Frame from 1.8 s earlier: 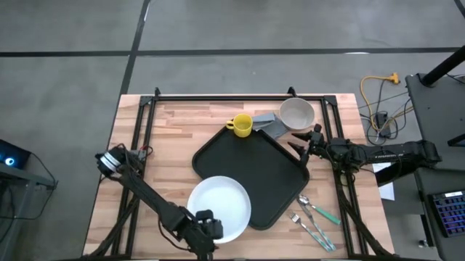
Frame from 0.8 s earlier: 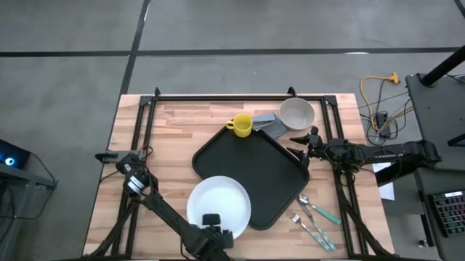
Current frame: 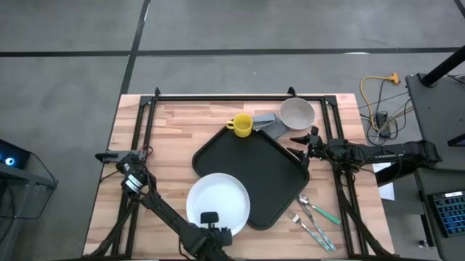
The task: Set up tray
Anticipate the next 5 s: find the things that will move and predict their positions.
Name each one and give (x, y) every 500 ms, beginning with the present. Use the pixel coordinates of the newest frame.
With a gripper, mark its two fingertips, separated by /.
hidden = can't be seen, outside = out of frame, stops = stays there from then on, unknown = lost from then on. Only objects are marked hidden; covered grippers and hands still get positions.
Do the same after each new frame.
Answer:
white plate: (218, 206) (211, 200) (218, 190) (226, 180) (233, 174) (230, 172) (229, 168) (227, 164) (225, 160) (222, 158) (222, 157)
robot's left gripper: (219, 238)/(219, 238) (213, 232)/(213, 232) (216, 220)/(216, 220) (223, 207)/(223, 207) (230, 203)/(230, 203) (227, 201)/(227, 201) (225, 194)/(225, 194) (228, 190)/(228, 190) (226, 187)/(226, 187) (224, 184)/(224, 184) (225, 182)/(225, 182)

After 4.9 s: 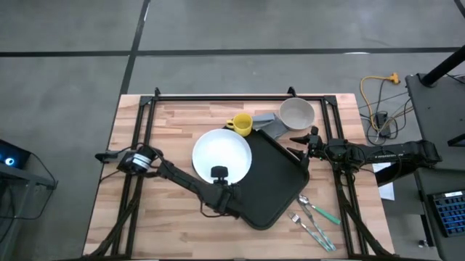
robot's left gripper: (225, 183)/(225, 183) (229, 182)/(229, 182) (228, 184)/(228, 185) (230, 182)/(231, 189) (233, 175)/(235, 181) (233, 160)/(235, 166) (223, 149)/(226, 154) (216, 150)/(219, 155) stops

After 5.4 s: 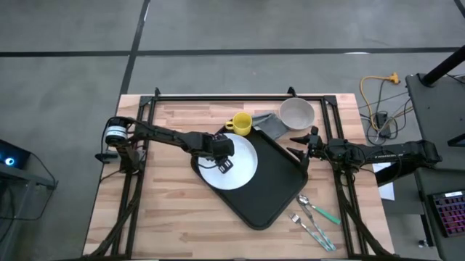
robot's left gripper: (221, 151)/(225, 156) (222, 153)/(226, 158) (226, 163)/(229, 168) (227, 165)/(229, 171) (231, 170)/(232, 176) (230, 173)/(231, 179) (221, 174)/(221, 181) (206, 176)/(205, 183) (206, 172)/(204, 178) (203, 164)/(202, 170) (191, 158)/(189, 165)

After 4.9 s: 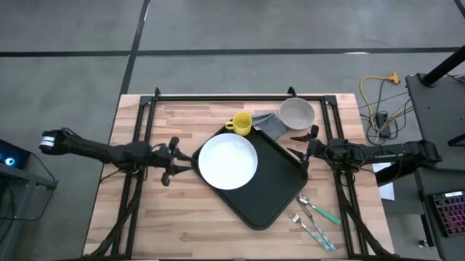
robot's left gripper: (193, 160)/(192, 166) (186, 157)/(184, 164) stops
robot's right gripper: (287, 148)/(289, 139) (286, 148)/(289, 139) (286, 148)/(289, 139) (287, 148)/(289, 139) (288, 142)/(291, 132) (292, 131)/(298, 123) (297, 126)/(304, 119) (292, 125)/(298, 118) (290, 128)/(295, 122) (287, 128)/(291, 121) (285, 129)/(288, 125)

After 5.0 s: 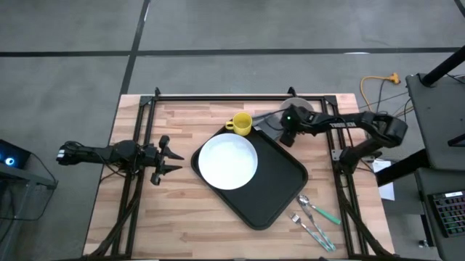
grey bowl: (296, 114) (299, 111) (303, 109) (303, 109) (301, 113) (301, 120) (303, 122) (304, 122) (304, 119) (300, 118) (281, 128)
robot's right gripper: (285, 129)/(288, 125) (288, 125)/(289, 125) (291, 124)/(291, 124) (291, 124)/(291, 124) (290, 126)/(290, 126) (288, 134)/(289, 131) (292, 135)/(293, 133) (293, 136)/(294, 134) (298, 133)/(298, 132) (293, 131)/(293, 131) (280, 147)/(280, 147)

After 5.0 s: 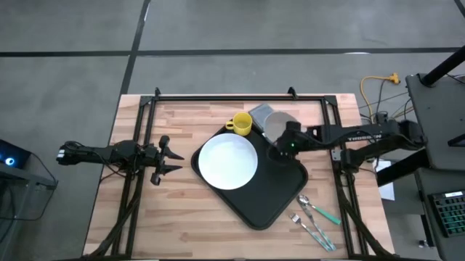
grey bowl: (281, 128) (264, 138) (241, 151) (231, 156) stops
robot's right gripper: (280, 147)/(280, 147) (268, 158)/(268, 158) (248, 169)/(248, 169) (240, 173)/(240, 173) (237, 176)/(237, 176) (236, 174)/(236, 174) (236, 174)/(236, 174) (237, 176)/(235, 173) (238, 177)/(235, 170) (245, 176)/(243, 169) (250, 172)/(248, 165)

